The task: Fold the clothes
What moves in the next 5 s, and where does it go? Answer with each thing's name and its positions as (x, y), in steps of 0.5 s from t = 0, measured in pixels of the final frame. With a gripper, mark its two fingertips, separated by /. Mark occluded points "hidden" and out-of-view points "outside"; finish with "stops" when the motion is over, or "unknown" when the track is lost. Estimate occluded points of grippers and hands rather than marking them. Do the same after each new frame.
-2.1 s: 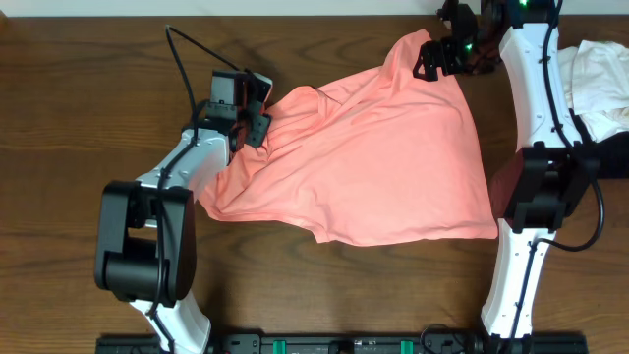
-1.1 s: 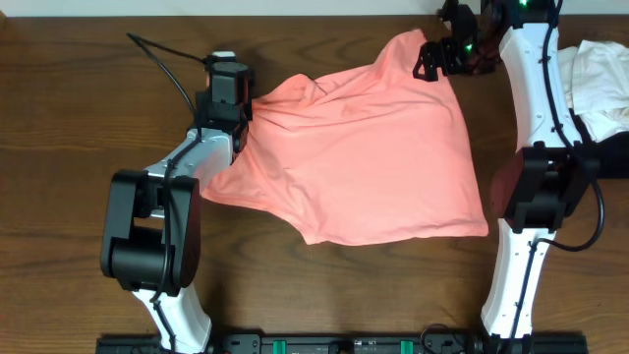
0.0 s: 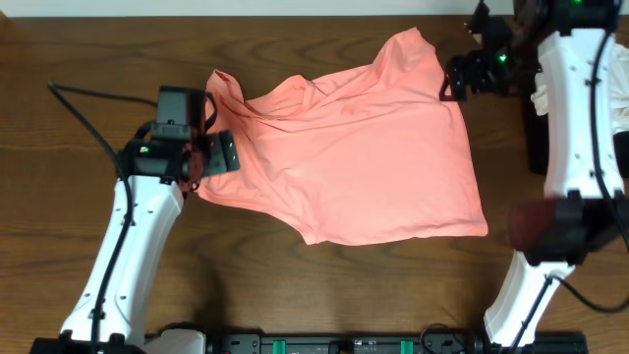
robot's left gripper: (175, 166)/(225, 155) (167, 203)/(215, 186) (184, 196)/(223, 176) (199, 190)/(227, 176) (209, 189)/(217, 185) (205, 196)/(206, 196) (191, 202)/(191, 202) stops
robot's right gripper: (443, 97)/(491, 94) (456, 121)/(514, 127) (450, 150)/(493, 157) (456, 184)/(481, 191) (460, 206)/(485, 214) (457, 218)/(480, 228) (458, 215)/(478, 227) (455, 223)/(474, 234) (453, 226)/(473, 238) (451, 220)/(463, 230) (454, 224)/(454, 224)

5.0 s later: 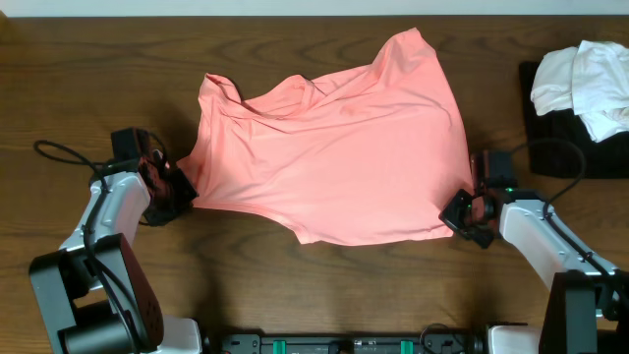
robot's left gripper: (189, 204)/(190, 203) (179, 206)/(180, 205) (187, 213)/(188, 213) (269, 208)/(270, 208) (281, 227)/(298, 239) (297, 220)/(322, 236) (304, 238)/(324, 227) (306, 243)/(321, 226) (310, 242)/(325, 226) (314, 231)/(315, 230) (297, 210)/(298, 210)
robot's right gripper: (454, 224)/(454, 224) (478, 215)/(478, 215) (482, 218)/(482, 218) (481, 218)/(481, 218) (480, 218)/(480, 218) (480, 219)/(480, 219) (480, 217)/(480, 217) (480, 217)/(480, 217) (480, 217)/(480, 217) (480, 217)/(480, 217) (479, 222)/(479, 222)

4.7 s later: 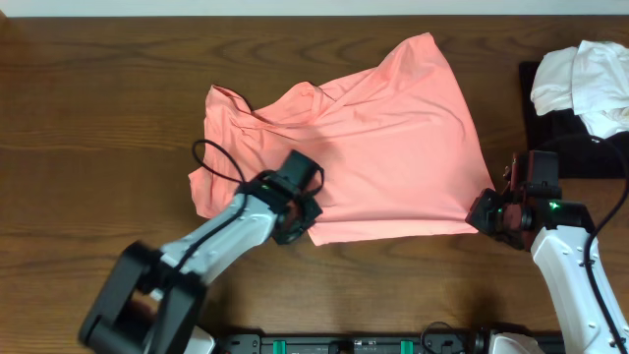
robot's left gripper: (306, 220)/(306, 220) (292, 216)/(293, 216) (300, 231)/(302, 231) (295, 222)/(296, 222) (302, 175)/(303, 175) (281, 154)/(282, 154) (281, 153)/(282, 152) (268, 164)/(290, 157) (252, 165)/(293, 157) (239, 116)/(284, 111) (261, 83)/(301, 84)
robot's right gripper: (480, 218)/(480, 218) (478, 231)/(478, 231) (484, 244)/(484, 244) (486, 216)/(486, 216) (478, 191)/(478, 191) (473, 174)/(473, 174) (469, 179)/(469, 179) (467, 160)/(482, 167) (471, 139)/(488, 144) (477, 85)/(497, 87) (447, 70)/(463, 68)

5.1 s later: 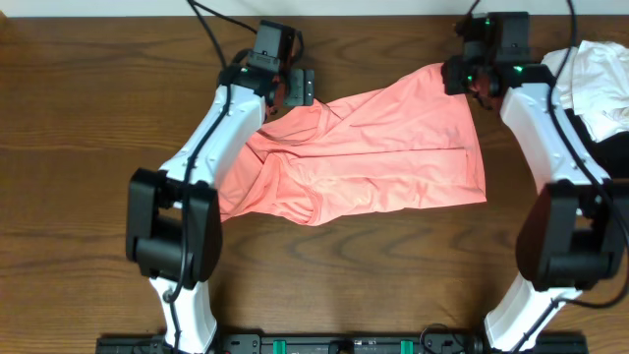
robot's left gripper: (267, 84)/(307, 86) (302, 103)/(335, 111) (317, 106)/(329, 109) (322, 108)/(323, 108) (320, 110)/(321, 110) (318, 117)/(319, 117) (317, 119)/(318, 119) (317, 119)/(318, 119) (316, 118)/(316, 118) (294, 101)/(295, 101) (298, 113)/(299, 113)
robot's right gripper: (442, 69)/(457, 67) (435, 71)/(448, 69) (440, 70)/(449, 69) (453, 57)/(458, 56) (452, 64)/(469, 63) (437, 64)/(462, 64) (435, 64)/(462, 64) (435, 66)/(453, 65) (436, 66)/(436, 66) (445, 72)/(445, 72) (461, 74)/(461, 74)

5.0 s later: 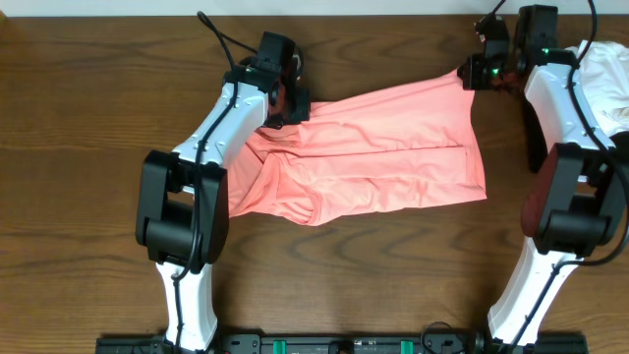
salmon pink T-shirt: (345, 155) (339, 164) (337, 166) (337, 167) (337, 167) (337, 167) (337, 167) (337, 167) (339, 167) (347, 168) (349, 168)
robot's left gripper: (298, 113)/(299, 113) (292, 127)/(293, 127) (301, 144)/(302, 144) (294, 157)/(295, 157) (282, 156)/(301, 158) (266, 129)/(298, 131) (223, 115)/(259, 112) (214, 116)/(250, 112) stops
robot's right gripper: (461, 74)/(461, 74) (466, 108)/(466, 108) (471, 126)/(471, 126) (472, 137)/(474, 137) (465, 139)/(489, 141) (474, 133)/(499, 140) (470, 154)/(494, 157) (466, 157)/(488, 159) (437, 157)/(453, 158) (455, 163)/(455, 163) (489, 149)/(489, 149)

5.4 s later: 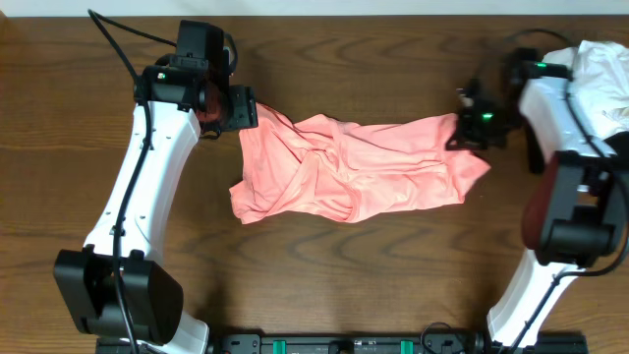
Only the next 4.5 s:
salmon pink T-shirt: (348, 168) (336, 170) stops
robot's left gripper: (216, 118)/(251, 114) (216, 118)/(251, 113) (217, 117)/(252, 112) (219, 120)/(253, 116) (218, 120)/(253, 116) (219, 120)/(253, 116) (218, 120)/(253, 116) (215, 119)/(250, 115) (214, 119)/(249, 115) (224, 130)/(257, 125)
robot's right gripper: (445, 148)/(445, 148) (388, 159)/(403, 159) (363, 161)/(382, 161) (355, 154)/(373, 151) (405, 128)/(428, 129) (411, 132)/(432, 132) (415, 131)/(415, 131) (377, 117)/(379, 117) (342, 120)/(369, 117) (389, 115)/(424, 117)

